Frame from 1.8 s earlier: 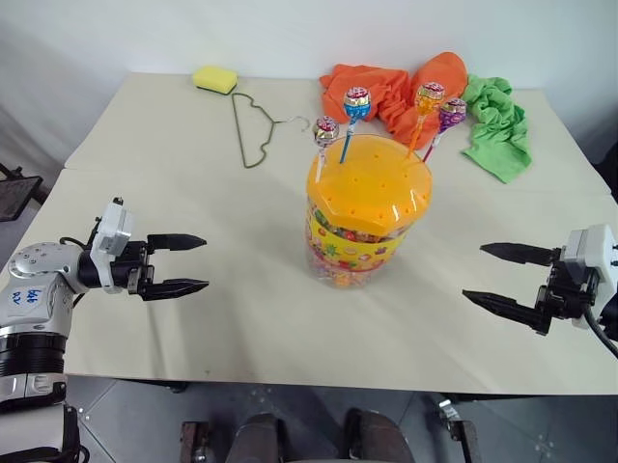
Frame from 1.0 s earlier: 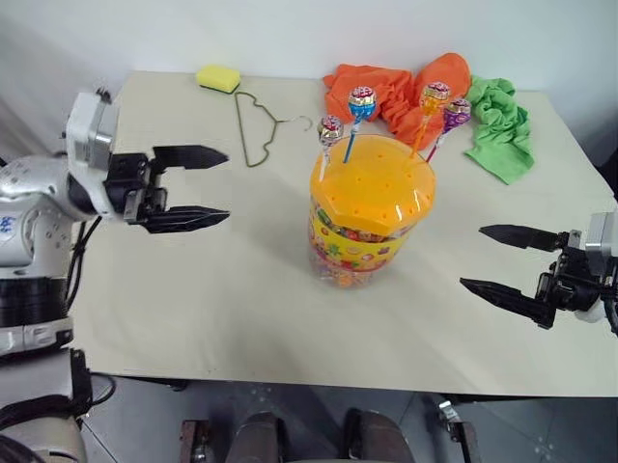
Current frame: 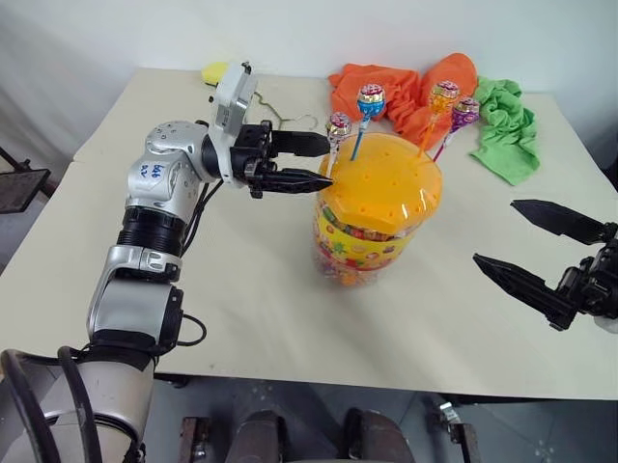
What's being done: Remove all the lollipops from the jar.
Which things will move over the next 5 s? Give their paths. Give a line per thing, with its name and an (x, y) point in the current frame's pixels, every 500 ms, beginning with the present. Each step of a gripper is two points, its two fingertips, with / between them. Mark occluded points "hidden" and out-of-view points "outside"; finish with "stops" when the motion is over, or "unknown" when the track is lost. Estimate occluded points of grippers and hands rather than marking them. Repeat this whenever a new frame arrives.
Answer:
white lollipop: (337, 136) (329, 108) (215, 73) (188, 153) (167, 216) (169, 215) hidden hidden (174, 214) stops
blue lollipop: (368, 111) (368, 111) (361, 110) (362, 108) (364, 107) (366, 107) (370, 106) (373, 106) (355, 53) (262, 135) (164, 252)
left gripper: (330, 147)/(334, 181) (332, 132)/(334, 138) (219, 91)/(220, 95) (192, 163)/(193, 168) (179, 203)/(182, 209) (268, 130)/(265, 168) (348, 108)/(347, 159) (372, 118)/(375, 141) (359, 57)/(362, 64) (262, 135)/(266, 141) (161, 255)/(164, 260)
right gripper: (510, 204)/(473, 256) (516, 186)/(477, 241) (495, 172)/(465, 230) (481, 176)/(455, 232) (475, 178)/(452, 232) (498, 176)/(469, 228) (510, 184)/(474, 234) (521, 185)/(481, 235) (528, 175)/(487, 229) (521, 172)/(484, 227) (505, 171)/(474, 224)

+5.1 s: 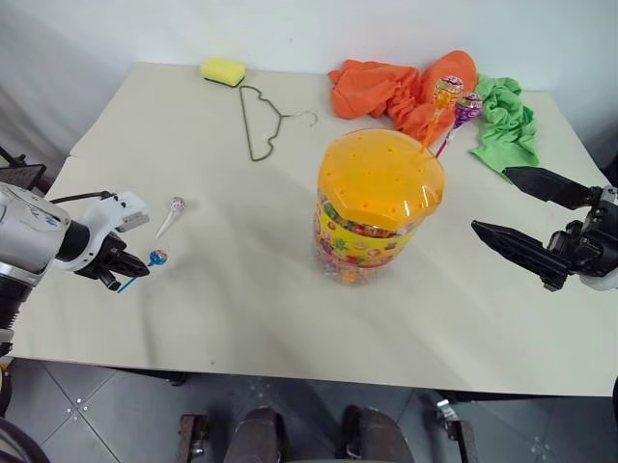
blue lollipop: (150, 265) (149, 269) (148, 270) (143, 272) (140, 274) (139, 274) (139, 274) (141, 273) stops
orange lollipop: (443, 103) (446, 103) (441, 102) (436, 102) (432, 101) (442, 84) (446, 79) (469, 73) (511, 203) (476, 243) (436, 253)
purple lollipop: (463, 115) (465, 116) (462, 115) (456, 114) (450, 114) (454, 101) (466, 94) (490, 90) (526, 209) (494, 249) (482, 257)
left gripper: (147, 268)/(150, 273) (140, 251)/(160, 274) (243, 162)/(254, 203) (266, 145)/(262, 196) (262, 153)/(255, 209) (259, 153)/(255, 208) (264, 143)/(259, 199) (267, 144)/(262, 200) (262, 151)/(256, 205) (265, 173)/(259, 225) (254, 189)/(255, 231)
right gripper: (501, 171)/(471, 223) (497, 169)/(468, 221) (513, 131)/(476, 182) (480, 138)/(452, 177) (447, 134)/(418, 158) (435, 110)/(426, 117) (445, 99)/(441, 103) (466, 95)/(463, 100) (511, 213)/(508, 216) (494, 248)/(484, 254) (522, 255)/(489, 274)

